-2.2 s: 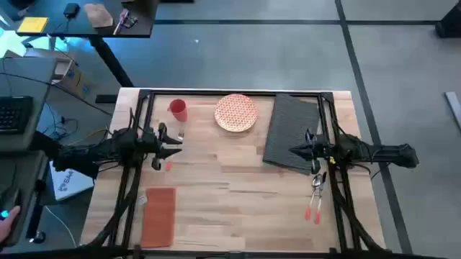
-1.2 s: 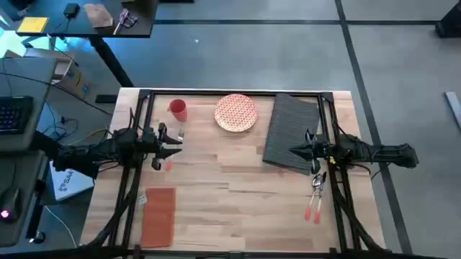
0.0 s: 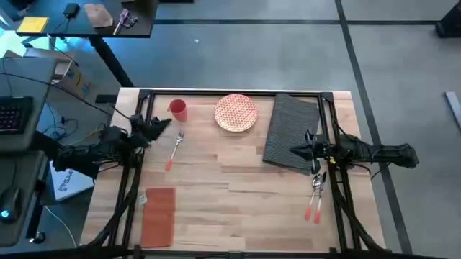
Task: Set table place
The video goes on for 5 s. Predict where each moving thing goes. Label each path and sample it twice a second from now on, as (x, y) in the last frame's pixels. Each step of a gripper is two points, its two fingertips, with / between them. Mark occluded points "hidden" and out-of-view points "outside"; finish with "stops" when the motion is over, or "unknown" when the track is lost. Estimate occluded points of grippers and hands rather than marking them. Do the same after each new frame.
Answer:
orange cloth napkin: (158, 217) (158, 217) (158, 217) (158, 217) (158, 217) (161, 212) (188, 194) (221, 188) (224, 186) (221, 187) (215, 189)
left gripper: (171, 119)/(171, 120) (181, 132)/(181, 134) (170, 174)/(160, 178) (160, 189)/(150, 190) (157, 194)/(151, 193) (161, 189)/(159, 188) (184, 180)/(182, 181) (202, 193)/(201, 195) (212, 175)/(210, 176) (202, 184)/(200, 185) (187, 204)/(185, 204)

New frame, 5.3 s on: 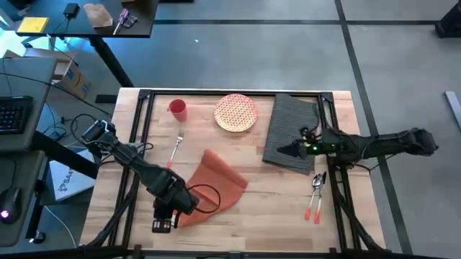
orange cloth napkin: (211, 190) (212, 190) (212, 189) (211, 184) (211, 185) (211, 186) (223, 163) (225, 173) (227, 183) stops
left gripper: (179, 215)/(176, 215) (181, 209)/(179, 209) (182, 201)/(180, 201) (180, 186)/(178, 187) (179, 191)/(177, 192) (180, 193)/(178, 194) (183, 170)/(181, 171) (182, 181)/(181, 182) (181, 192)/(180, 193) (186, 192)/(183, 196) (187, 191)/(184, 197)
right gripper: (277, 149)/(277, 150) (238, 151)/(241, 156) (211, 153)/(216, 159) (227, 150)/(232, 157) (225, 158)/(230, 164) (214, 155)/(216, 158) (243, 150)/(244, 152) (256, 169)/(258, 172) (270, 189)/(271, 192) (272, 191)/(274, 196) (272, 190)/(274, 196)

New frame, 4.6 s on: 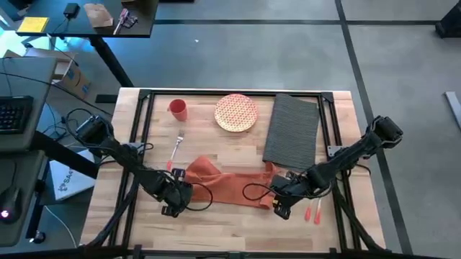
orange cloth napkin: (228, 185) (228, 185) (228, 186) (227, 189) (226, 190) (227, 189) (228, 189) (228, 189) (230, 195) (239, 191) (245, 184)
left gripper: (187, 191)/(184, 196) (187, 191)/(184, 197) (186, 194)/(184, 198) (184, 195)/(183, 197) (182, 194)/(181, 196) (183, 192)/(181, 194) (183, 191)/(181, 193) (182, 192)/(181, 194) (181, 193)/(180, 195) (186, 188)/(184, 191) (192, 186)/(190, 189)
right gripper: (272, 191)/(274, 196) (272, 190)/(274, 196) (272, 190)/(274, 196) (271, 192)/(273, 196) (271, 195)/(272, 198) (274, 197)/(276, 200) (277, 200)/(278, 203) (272, 202)/(274, 206) (273, 200)/(275, 203) (273, 178)/(274, 180) (270, 162)/(272, 165)

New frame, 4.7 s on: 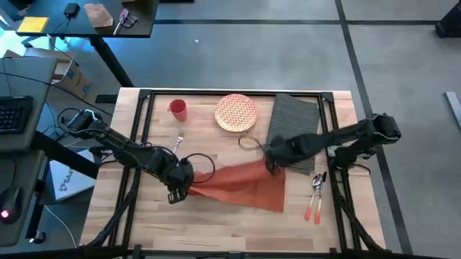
orange cloth napkin: (243, 186) (246, 183) (248, 181) (246, 182) (242, 189) (245, 200) (243, 202) (242, 203) (235, 192) (226, 174) (225, 167)
left gripper: (189, 185)/(188, 187) (194, 187)/(192, 191) (199, 188)/(196, 193) (200, 184)/(198, 191) (194, 182)/(192, 186) (193, 180)/(191, 182) (188, 182)/(186, 184) (183, 184)/(182, 185) (183, 164)/(181, 166) (190, 133)/(188, 135) (190, 129)/(187, 133)
right gripper: (272, 165)/(273, 167) (270, 161)/(271, 163) (268, 158)/(269, 160) (269, 163)/(270, 165) (275, 178)/(276, 180) (282, 188)/(283, 190) (288, 196)/(289, 197) (293, 203)/(295, 205) (290, 178)/(291, 179) (280, 137)/(282, 139) (275, 145)/(278, 150)

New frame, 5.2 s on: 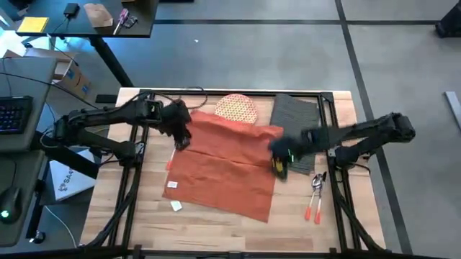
orange cloth napkin: (225, 165) (225, 165) (230, 170) (234, 174) (234, 177) (234, 180) (235, 194) (235, 192) (235, 186) stops
left gripper: (189, 132)/(184, 137) (177, 173)/(172, 179) (177, 203)/(174, 206) (181, 214)/(179, 216) (182, 217)/(180, 219) (183, 221)/(181, 223) (179, 211)/(177, 213) (183, 189)/(181, 191) (186, 176)/(184, 179) (184, 178)/(180, 183) (183, 197)/(178, 204)
right gripper: (272, 155)/(276, 163) (266, 195)/(271, 202) (272, 214)/(276, 218) (279, 217)/(281, 219) (281, 218)/(283, 221) (283, 220)/(285, 222) (284, 213)/(286, 215) (276, 185)/(278, 187) (268, 165)/(270, 168) (267, 166)/(271, 173) (268, 186)/(272, 193)

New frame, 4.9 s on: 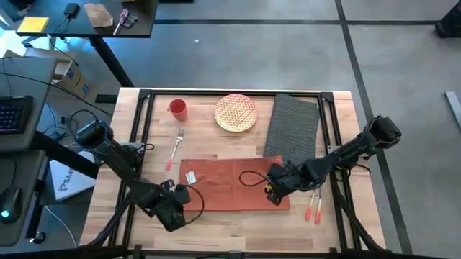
orange cloth napkin: (234, 184) (234, 185) (235, 185) (235, 187) (238, 199) (241, 201) (239, 170) (236, 183) (233, 196) (231, 199) (231, 199)
left gripper: (183, 196)/(178, 204) (183, 201)/(179, 206) (184, 205)/(181, 208) (184, 207)/(181, 209) (186, 214)/(184, 216) (190, 206)/(188, 208) (197, 197)/(195, 200) (195, 199)/(193, 201) (193, 200)/(191, 202) (189, 202)/(187, 204) (187, 205)/(185, 207)
right gripper: (267, 184)/(272, 192) (272, 192)/(276, 199) (277, 200)/(280, 205) (284, 207)/(286, 210) (291, 211)/(294, 213) (290, 186)/(292, 188) (272, 140)/(275, 142) (270, 140)/(275, 142) (267, 139)/(274, 141) (253, 159)/(261, 161) (243, 165)/(251, 168)

